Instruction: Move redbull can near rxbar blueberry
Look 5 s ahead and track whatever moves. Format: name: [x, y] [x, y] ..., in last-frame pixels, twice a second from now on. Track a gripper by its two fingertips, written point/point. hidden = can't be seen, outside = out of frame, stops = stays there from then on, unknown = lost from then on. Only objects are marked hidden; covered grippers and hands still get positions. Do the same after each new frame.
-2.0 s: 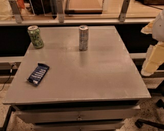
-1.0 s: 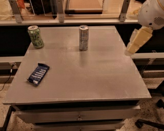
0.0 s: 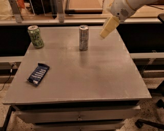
silver Red Bull can: [84, 38] [84, 38] [84, 38] [84, 38] [84, 38] [84, 38] [84, 38] [83, 38] [83, 38] [82, 38] [76, 37]
robot gripper: [101, 38]/[107, 9] [91, 37]/[100, 14] [90, 37]/[99, 15] [85, 38]/[95, 17] [81, 39]/[90, 18] [80, 41]/[89, 21] [78, 41]/[86, 23] [78, 38]/[82, 28] [78, 37]/[81, 30] [77, 37]/[80, 30] [71, 36]/[75, 28]

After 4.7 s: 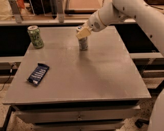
silver Red Bull can: [82, 38] [74, 36] [64, 38] [55, 48] [50, 52] [48, 54] stops
robot gripper: [77, 37]/[80, 30] [69, 36]/[72, 28] [59, 38]/[63, 29] [50, 47]/[54, 38] [45, 52]/[48, 42] [42, 54]/[46, 44] [43, 58]/[45, 41] [45, 62]/[46, 38] [49, 60]/[48, 36] [57, 57]/[52, 32] [63, 56]/[58, 31]

